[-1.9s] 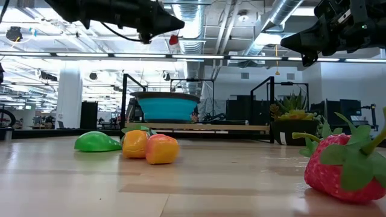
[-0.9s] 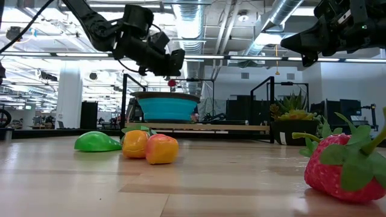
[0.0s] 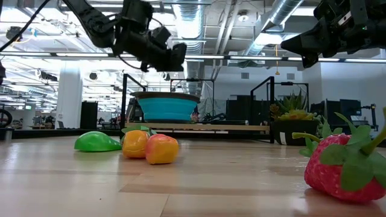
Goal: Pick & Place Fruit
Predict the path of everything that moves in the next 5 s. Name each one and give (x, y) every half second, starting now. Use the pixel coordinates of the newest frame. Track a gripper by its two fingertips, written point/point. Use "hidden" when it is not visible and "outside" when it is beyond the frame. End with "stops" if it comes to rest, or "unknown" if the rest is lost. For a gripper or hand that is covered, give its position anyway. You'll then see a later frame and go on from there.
robot's left gripper: (183, 68)/(183, 68) (187, 29)/(187, 29) (154, 20)/(154, 20) (152, 21)/(152, 21) (153, 23)/(152, 21) (154, 27)/(151, 17) (155, 26)/(151, 15) (154, 2)/outside (165, 38)/(160, 31) (162, 97)/(153, 100) (157, 120)/(151, 121)

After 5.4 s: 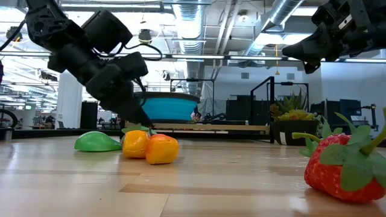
green pear half: (141, 133) (142, 134) (147, 131) (147, 134) (149, 136) (151, 136) (153, 136) (154, 135) (158, 134) (160, 133) (162, 129)
robot's left gripper: (153, 128)/(150, 125) (146, 134)/(146, 131) (144, 143)/(144, 141) (146, 142)/(149, 139) (146, 143)/(151, 135) (146, 143)/(154, 132) (146, 143)/(157, 130) (147, 142)/(157, 131) (150, 139)/(155, 134) stops
robot's right gripper: (282, 52)/(282, 52) (282, 52)/(282, 52) (282, 52)/(282, 52) (282, 52)/(282, 52) (284, 58)/(284, 58) (284, 58)/(284, 58) (284, 59)/(284, 59) (284, 59)/(284, 59) (285, 64)/(285, 64) stops

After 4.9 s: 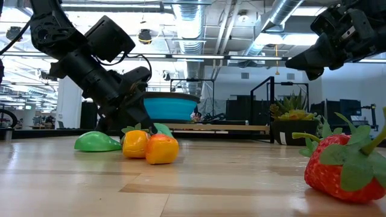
green pear half: (160, 133) (170, 117) (180, 101) (191, 83) (209, 58) (189, 37) (166, 55) (166, 70) hidden hidden hidden
robot's left gripper: (151, 137)/(155, 133) (156, 133)/(159, 129) (170, 114)/(173, 108) (185, 88)/(187, 81) (201, 64)/(203, 58) (179, 39)/(183, 37) (158, 54)/(162, 55) (159, 66)/(164, 67) (159, 65)/(166, 67) (181, 59)/(182, 59) (190, 48)/(190, 48)

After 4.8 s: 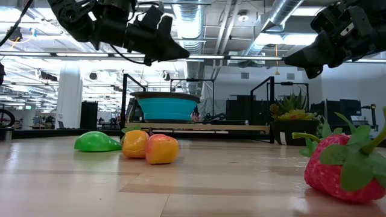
robot's left gripper: (189, 54)/(189, 54) (188, 41)/(188, 41) (188, 42)/(188, 41) (188, 41)/(188, 41) (188, 41)/(188, 41) (190, 37)/(190, 37) (193, 30)/(193, 30) (193, 30)/(193, 30) (192, 31)/(192, 31) (192, 25)/(192, 25) (183, 35)/(183, 35)
robot's right gripper: (285, 61)/(285, 61) (279, 56)/(279, 56) stops

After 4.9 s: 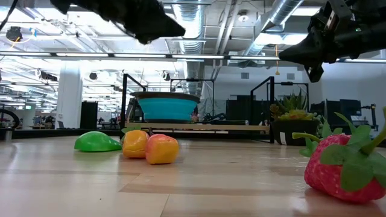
red strawberry with green leaves: (133, 139) (133, 139) (133, 139) (133, 139) (133, 139) (133, 139) (133, 139) (134, 138) (135, 137) (135, 136) (140, 133)
robot's left gripper: (184, 34)/(184, 34) (167, 54)/(166, 53) (168, 56)/(164, 48) (168, 55)/(156, 45) (152, 101)/(135, 100) (145, 134)/(125, 140) (145, 143)/(129, 149) (143, 144)/(132, 148) (144, 143)/(133, 147) (145, 142)/(135, 146) (147, 141)/(138, 144)
robot's right gripper: (279, 56)/(279, 56) (280, 60)/(280, 60) (280, 62)/(280, 62) (280, 62)/(280, 62) (280, 63)/(280, 63) (280, 63)/(280, 63) (281, 63)/(280, 64) (281, 63)/(280, 64) (281, 63)/(280, 63) (281, 67)/(281, 67) (281, 67)/(281, 67)

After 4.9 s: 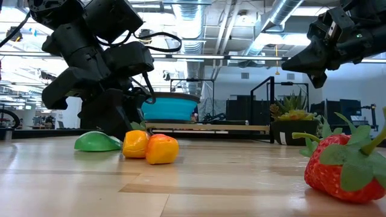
red strawberry with green leaves: (137, 135) (153, 124) (168, 113) (183, 80) (168, 11) (167, 25) (171, 55) hidden hidden hidden hidden
robot's left gripper: (146, 141)/(137, 144) (149, 139)/(143, 141) (174, 115)/(174, 116) (187, 80)/(190, 77) (172, 14)/(175, 6) (169, 29)/(173, 24) (171, 56)/(177, 54) (169, 69)/(175, 68) (168, 70)/(177, 68) (173, 67)/(181, 65) (185, 57)/(190, 54)

